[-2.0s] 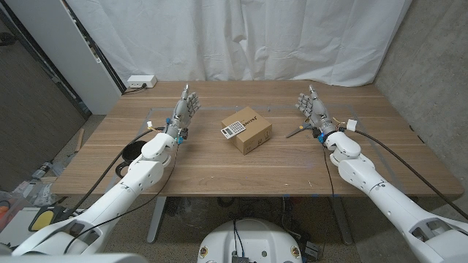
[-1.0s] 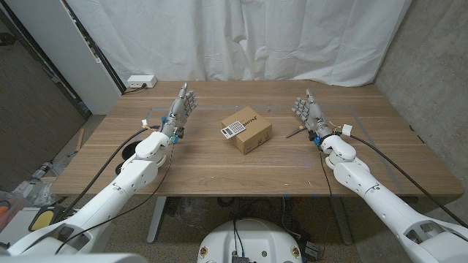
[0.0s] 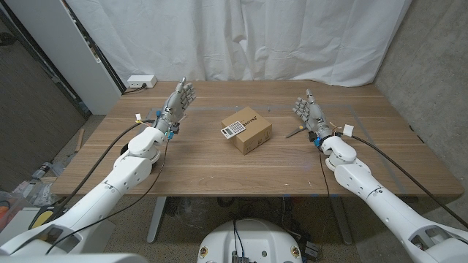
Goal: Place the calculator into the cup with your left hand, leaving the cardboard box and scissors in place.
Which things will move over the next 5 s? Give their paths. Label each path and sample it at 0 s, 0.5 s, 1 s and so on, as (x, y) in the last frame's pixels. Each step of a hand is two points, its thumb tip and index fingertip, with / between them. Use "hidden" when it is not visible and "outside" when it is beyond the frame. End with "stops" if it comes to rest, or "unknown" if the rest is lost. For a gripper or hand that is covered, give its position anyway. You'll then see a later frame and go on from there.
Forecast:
left robot hand: (184, 77)/(192, 84) (187, 74)/(194, 80) (187, 71)/(193, 76) (190, 71)/(194, 74) (193, 73)/(195, 74) (193, 78)/(192, 74) (192, 84)/(189, 78) (193, 93)/(189, 84) (199, 104)/(193, 91) (205, 115)/(196, 98) (209, 121)/(200, 104)
right robot hand: (309, 90)/(298, 99) (310, 88)/(301, 97) (310, 88)/(301, 96) (312, 84)/(302, 91) (313, 82)/(303, 89) (314, 82)/(303, 90) (314, 83)/(303, 91) (313, 83)/(303, 92) (313, 83)/(303, 91) (316, 83)/(304, 91) (318, 83)/(306, 91)

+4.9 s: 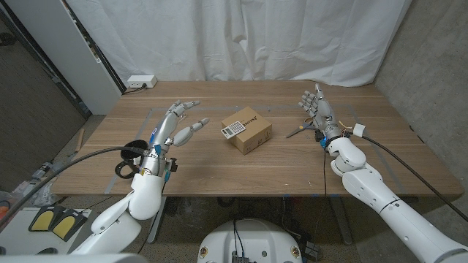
left robot hand: (208, 120)/(200, 103) (210, 126)/(203, 109) (208, 135)/(204, 115) (208, 139)/(208, 119) (209, 142)/(211, 122) (211, 144)/(214, 125) (214, 146)/(217, 127) (216, 146)/(219, 128) (219, 146)/(221, 128) (221, 144)/(223, 127) (222, 141)/(224, 125)
right robot hand: (317, 83)/(306, 91) (319, 84)/(306, 92) (320, 84)/(307, 92) (323, 82)/(309, 90) (326, 80)/(311, 87) (328, 78)/(312, 85) (330, 76)/(312, 83) (332, 75)/(313, 82) stops

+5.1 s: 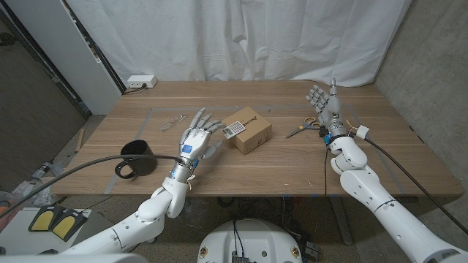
small white calculator: (233, 129) (233, 129) (233, 129) (234, 129) (235, 129) (234, 128) (233, 126) (231, 124) (228, 122) (224, 120) (220, 117)
left robot hand: (222, 141)/(224, 125) (225, 140)/(227, 125) (227, 140)/(230, 126) (228, 138)/(232, 128) (228, 137)/(233, 129) (226, 134)/(232, 127) (225, 130)/(230, 124) (224, 126)/(229, 121) (222, 124)/(227, 119) (218, 122)/(222, 117) (214, 119)/(217, 114)

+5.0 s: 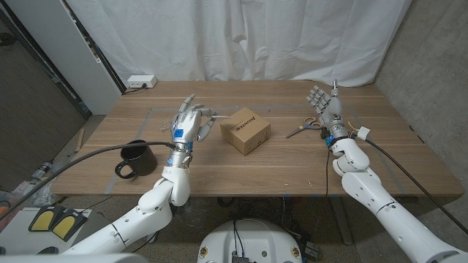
small white calculator: (220, 117) (216, 115) (213, 114) (207, 113) (199, 114) (190, 115) (180, 115) (171, 116) (161, 118) (149, 121) (135, 123)
left robot hand: (214, 119)/(217, 114) (209, 117)/(212, 111) (206, 116)/(208, 110) (200, 115)/(202, 110) (192, 116)/(194, 110) (183, 118)/(184, 112) (172, 118)/(174, 112) (163, 119)/(165, 113) (153, 121)/(155, 115) (141, 124)/(143, 118) (128, 126)/(130, 120)
right robot hand: (336, 80)/(315, 86) (340, 80)/(318, 86) (344, 81)/(320, 87) (352, 79)/(328, 85) (360, 76)/(334, 83) (360, 74)/(334, 83) (357, 71)/(333, 80) (356, 70)/(332, 79) (352, 68)/(328, 78) (347, 67)/(324, 77) (344, 67)/(322, 78)

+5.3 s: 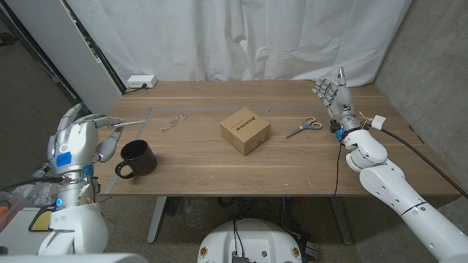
small white calculator: (127, 124) (116, 129) (111, 131) (110, 133) (113, 136) (121, 138) (128, 141) (131, 144) (132, 145) (133, 147) (133, 149)
left robot hand: (120, 128)/(121, 121) (110, 132)/(112, 126) (104, 135)/(106, 128) (103, 137)/(105, 130) (107, 138)/(109, 133) (114, 141)/(118, 135) (121, 144)/(126, 138) (124, 147)/(129, 141) (125, 148)/(130, 142) (126, 150)/(131, 144) (127, 152)/(132, 145)

